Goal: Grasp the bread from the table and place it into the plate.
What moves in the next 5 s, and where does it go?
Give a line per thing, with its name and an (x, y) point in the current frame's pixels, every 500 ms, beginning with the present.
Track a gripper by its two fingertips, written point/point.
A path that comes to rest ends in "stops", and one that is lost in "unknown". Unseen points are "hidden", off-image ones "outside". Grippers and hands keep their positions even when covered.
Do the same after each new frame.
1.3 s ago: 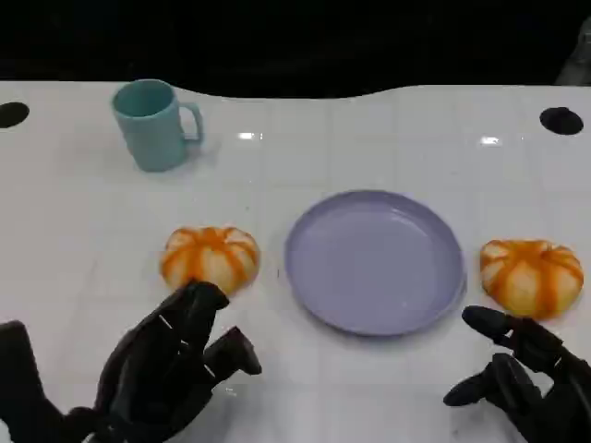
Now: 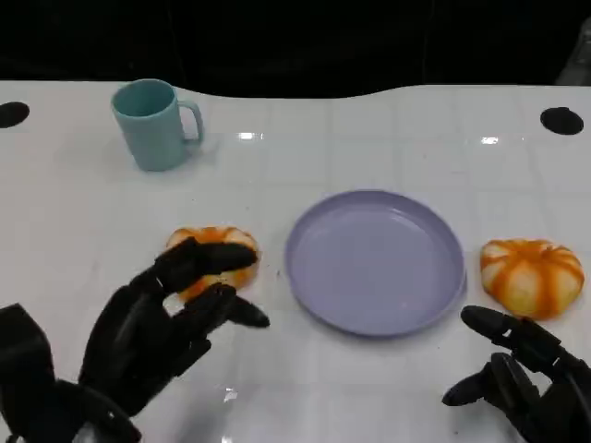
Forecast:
orange-striped bread bun: (211, 263) (211, 263) (211, 263) (211, 263) (211, 263) (211, 263) (213, 261) (227, 239) (251, 191) (301, 186) (355, 209)
left gripper: (267, 323)/(255, 256) (248, 306)/(254, 208) (232, 322)/(252, 209) (217, 327)/(249, 214) (210, 310)/(239, 215) (209, 297)/(230, 224) (212, 289)/(231, 231) (224, 267)/(241, 211) (247, 224)/(258, 167) (288, 216)/(306, 161) (332, 234)/(362, 184)

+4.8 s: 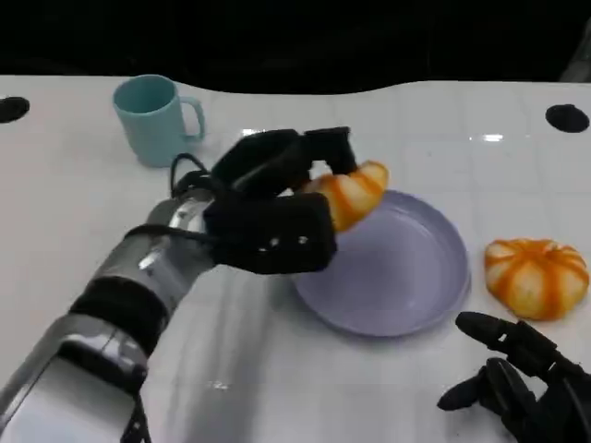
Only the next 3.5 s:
orange-striped bread bun: (342, 198) (374, 223) (392, 220) (396, 291) stops
left gripper: (319, 226)/(347, 172) (352, 244)/(383, 200) (360, 242)/(402, 188) (351, 226)/(389, 182) (328, 203)/(359, 141) (297, 238)/(281, 169) (252, 325)/(211, 263) (252, 356)/(212, 291)

